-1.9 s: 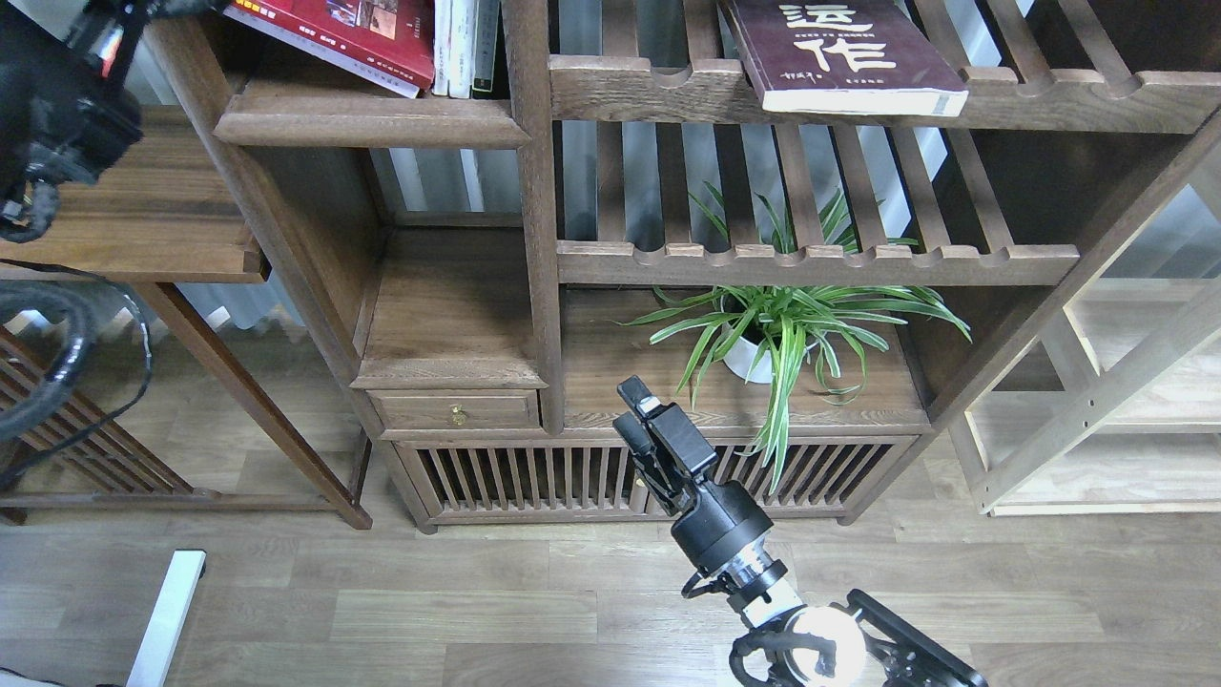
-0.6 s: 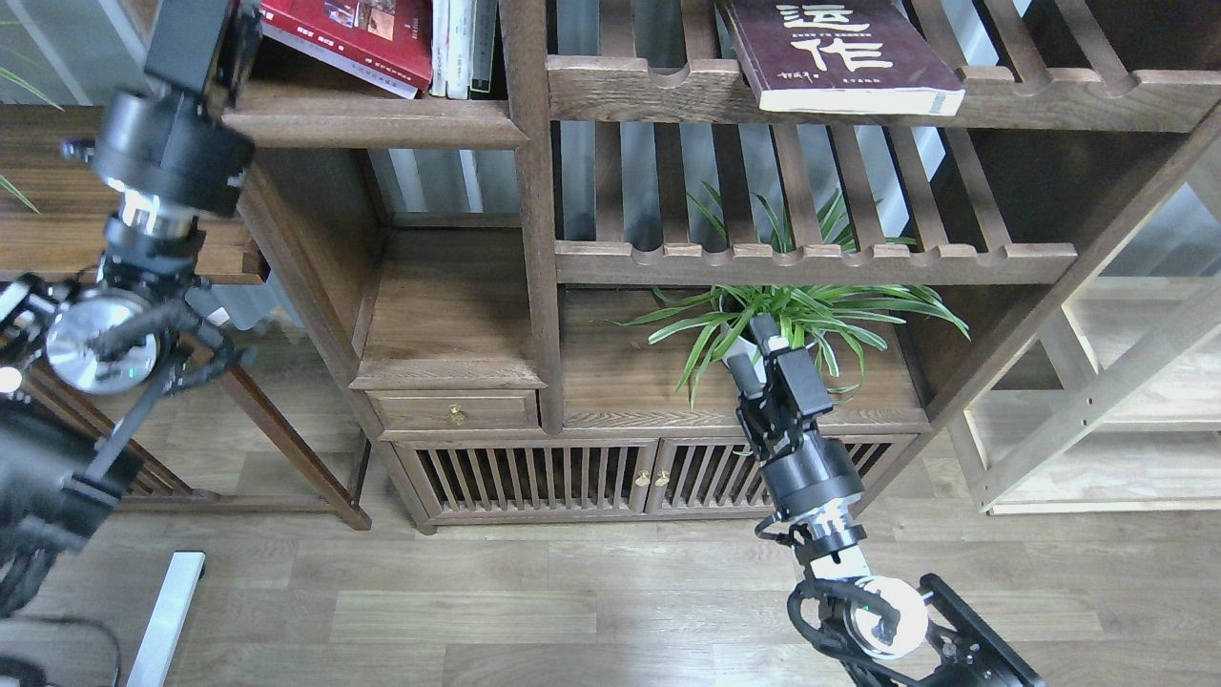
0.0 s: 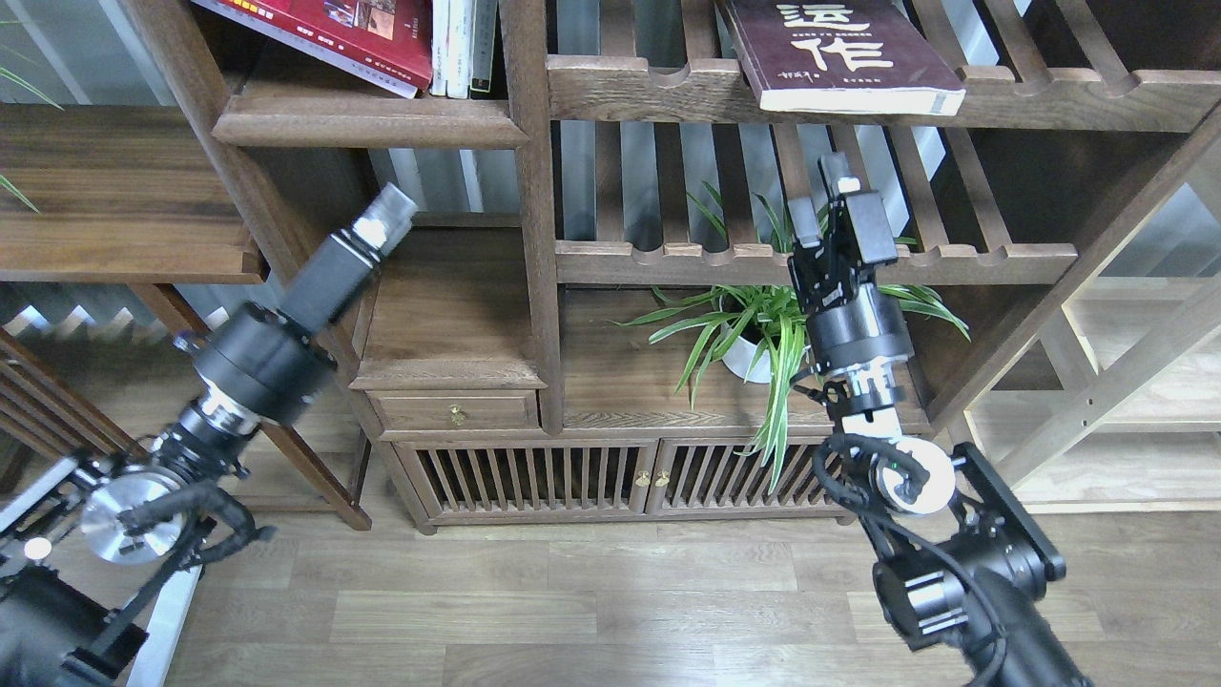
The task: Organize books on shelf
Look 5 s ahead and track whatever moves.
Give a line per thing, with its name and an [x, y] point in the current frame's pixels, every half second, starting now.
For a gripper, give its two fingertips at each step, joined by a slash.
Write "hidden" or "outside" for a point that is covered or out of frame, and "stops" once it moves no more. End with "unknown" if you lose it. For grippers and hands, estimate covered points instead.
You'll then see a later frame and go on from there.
maroon book with white Chinese characters: [837, 36] [837, 36] [837, 36] [839, 36] [879, 23] [879, 66] [790, 113] [752, 194] [720, 251] [670, 304] [620, 358]
robot's left gripper: [390, 178]/[477, 260] [438, 252]/[513, 330] [437, 278]/[508, 353] [443, 286]/[513, 362] [435, 279]/[507, 353] [367, 224]/[446, 288] [384, 215]/[461, 275] [417, 223]/[492, 283] [478, 333]/[541, 393] [449, 346]/[515, 397] [484, 346]/[549, 403]
robot's right gripper: [845, 168]/[764, 181] [858, 103]/[774, 115] [849, 97]/[784, 106] [855, 77]/[847, 78] [898, 66]/[894, 66] [867, 152]/[865, 152] [780, 189]/[780, 189] [781, 294]/[781, 294] [737, 333]/[736, 333] [704, 354]/[703, 354] [650, 404]/[649, 405]

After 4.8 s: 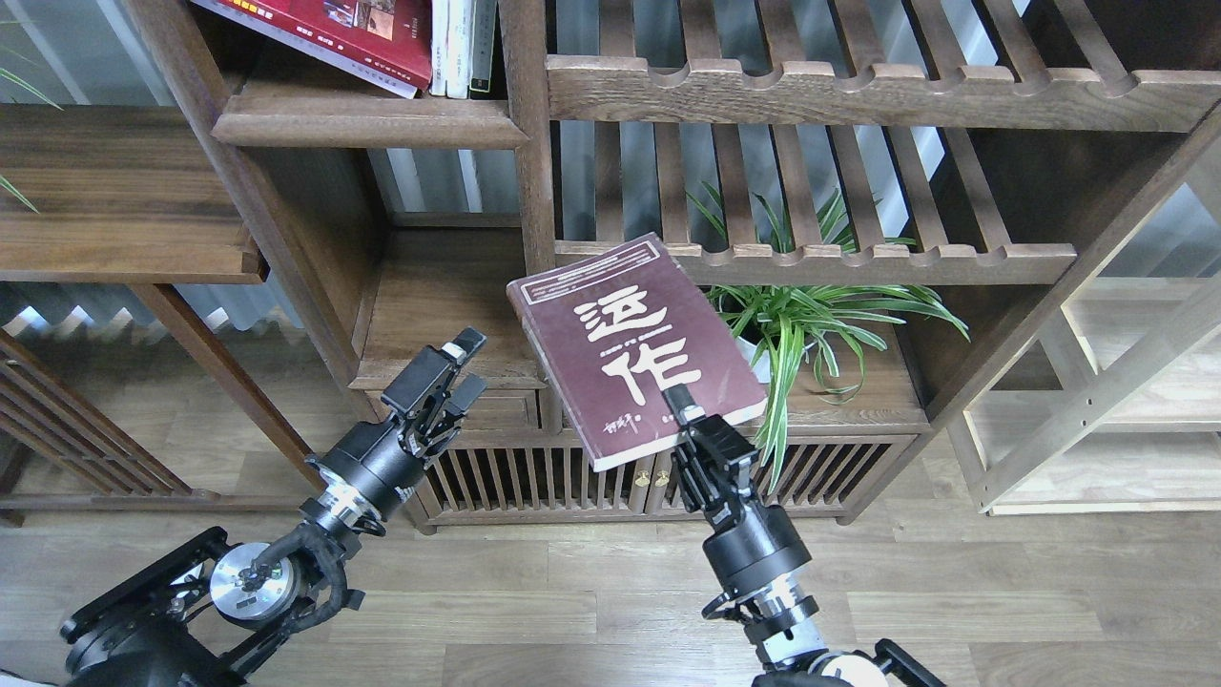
maroon book with white Chinese characters: [635, 349] [595, 373] [572, 388] [579, 386] [587, 379] [575, 369] [509, 293] [400, 167] [297, 52] [258, 7] [247, 0]
robot's left gripper: [464, 335]/[531, 387] [498, 367]/[558, 425] [511, 370]/[568, 430] [553, 381]/[579, 410] [575, 394]/[578, 397] [569, 385]/[571, 388] [478, 292]/[481, 296] [383, 158]/[384, 160] [287, 17]/[289, 18] outside outside
robot's right gripper: [660, 400]/[658, 401] [629, 413]/[628, 414] [598, 437]/[597, 437] [595, 437]/[593, 438] [613, 431]/[586, 448] [667, 397]/[607, 428] [790, 382]/[720, 401] [795, 368]/[726, 387] [760, 379]/[693, 404] [742, 385]/[676, 413] [741, 375]/[674, 403]

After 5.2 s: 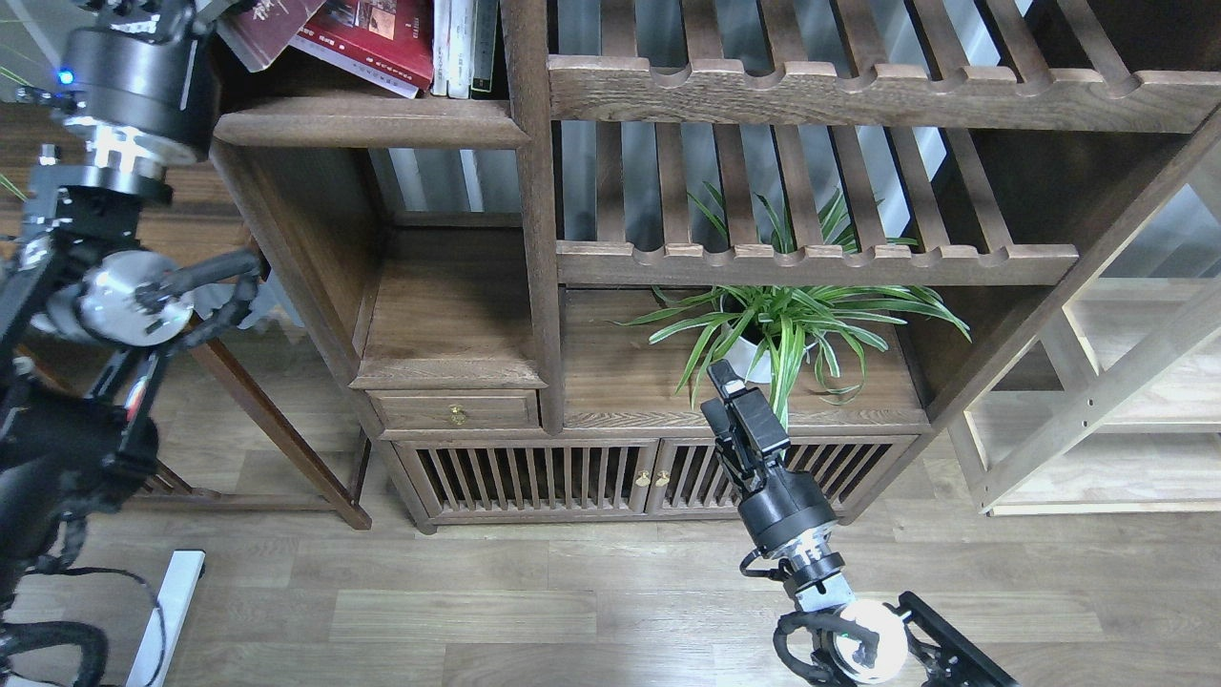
maroon book with white Chinese characters: [263, 0] [290, 0] [305, 0] [320, 0] [329, 0] [355, 2] [379, 6] [390, 7] [360, 11] [344, 15] [343, 15]
robot's right gripper: [744, 373]/[677, 400] [751, 370]/[684, 396] [751, 370]/[684, 397] [750, 366]/[682, 393] [748, 364]/[680, 390] [752, 366]/[684, 392] [752, 361]/[684, 388] [749, 361]/[681, 388] [758, 357]/[689, 385] [769, 342]/[699, 367] [759, 324]/[688, 349]

